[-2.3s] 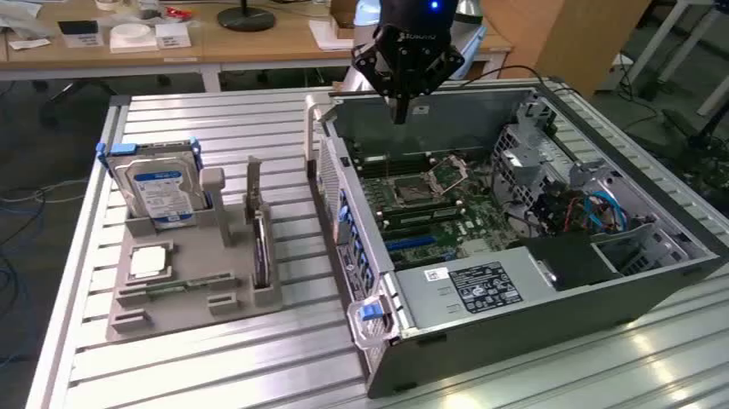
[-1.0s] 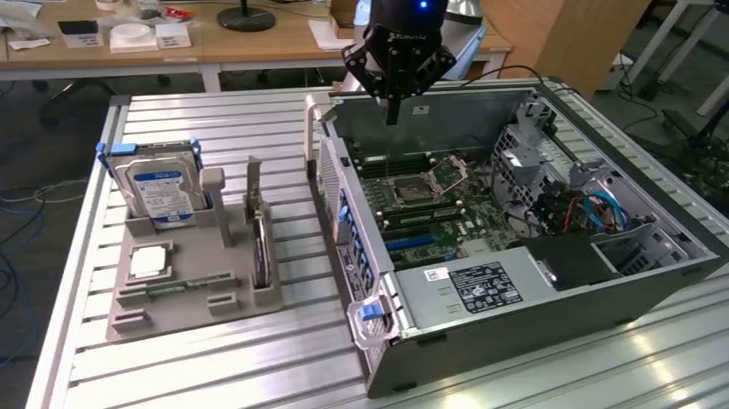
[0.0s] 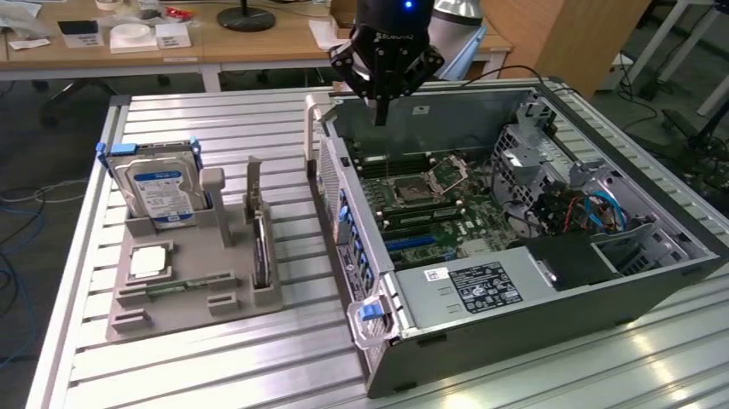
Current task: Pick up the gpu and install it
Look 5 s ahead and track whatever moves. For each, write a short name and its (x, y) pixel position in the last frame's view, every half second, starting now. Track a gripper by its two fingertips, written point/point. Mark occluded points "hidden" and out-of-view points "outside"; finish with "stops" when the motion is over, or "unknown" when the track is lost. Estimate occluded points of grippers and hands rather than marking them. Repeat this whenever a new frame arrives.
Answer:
gripper: (377, 124)/(377, 124) (372, 124)/(371, 124) (366, 125)/(365, 125) (360, 125)/(359, 125) (353, 126)/(353, 126) (346, 127)/(345, 127) (338, 127)/(337, 127) (330, 128)/(329, 128) (322, 129)/(322, 129) (315, 129)/(314, 129) (307, 130)/(306, 130)

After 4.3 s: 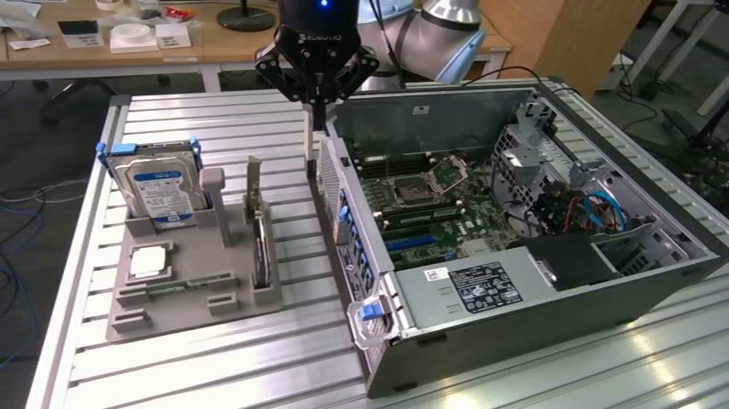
gripper: (318, 129)/(317, 129) (310, 130)/(309, 130) (302, 130)/(302, 130) (294, 131)/(294, 131) (286, 132)/(286, 132) (278, 133)/(278, 133) (269, 133)/(269, 133) (260, 134)/(259, 134) (250, 135)/(249, 135) (243, 136)/(242, 136) (243, 136)/(242, 136)

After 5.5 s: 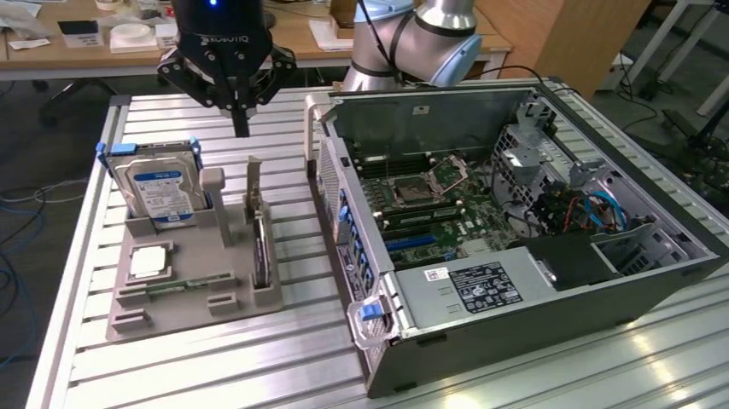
gripper: (243, 136)/(242, 136) (247, 136)/(239, 136) (255, 135)/(230, 136) (262, 134)/(222, 136) (264, 139)/(219, 142) (265, 147)/(220, 150) (266, 153)/(222, 156) (266, 160)/(223, 162) (267, 169)/(224, 172) (268, 173)/(225, 177) (268, 176)/(226, 180)

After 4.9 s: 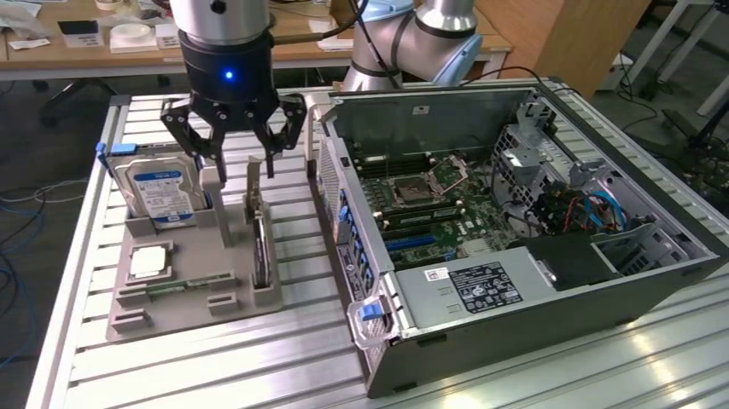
gripper: (268, 176)/(226, 179) (268, 180)/(227, 183) (269, 182)/(227, 186) (269, 184)/(227, 188) (269, 185)/(228, 189) (269, 186)/(228, 190) (269, 187)/(228, 191) (269, 189)/(228, 193) stops

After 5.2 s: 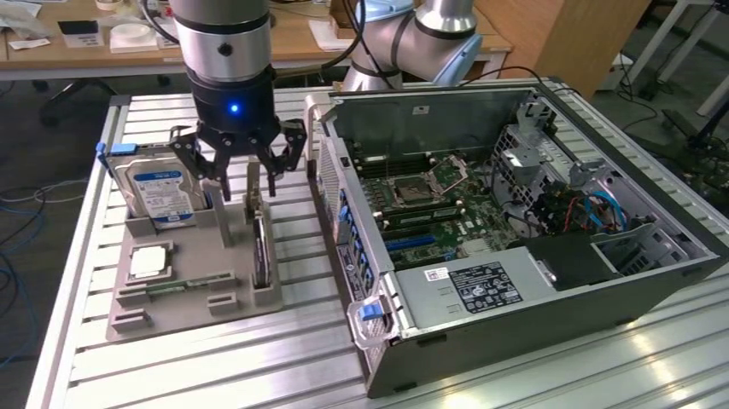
gripper: (270, 194)/(230, 198) (270, 195)/(230, 199) (270, 197)/(230, 201) (271, 202)/(231, 206) (272, 207)/(232, 213) (273, 215)/(234, 221) (275, 225)/(236, 231) (277, 231)/(238, 236) stops

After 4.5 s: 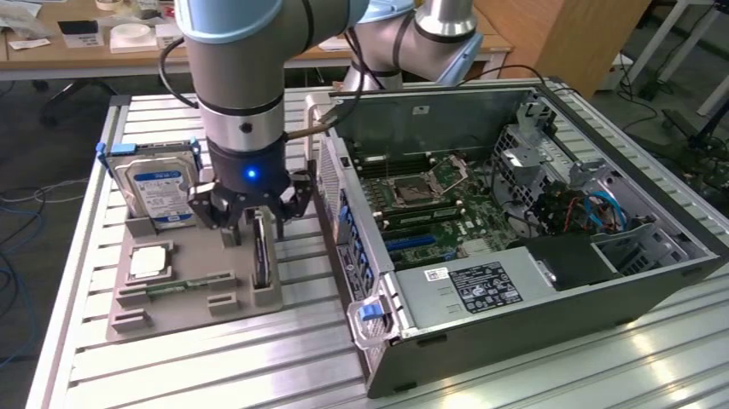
gripper: (278, 236)/(240, 242) (276, 232)/(240, 237) (275, 235)/(239, 241) (274, 240)/(238, 245) (274, 241)/(238, 246) (274, 241)/(238, 246) (268, 242)/(244, 246) (263, 244)/(250, 245) (263, 244)/(250, 245) (263, 242)/(250, 244) (261, 235)/(248, 237)

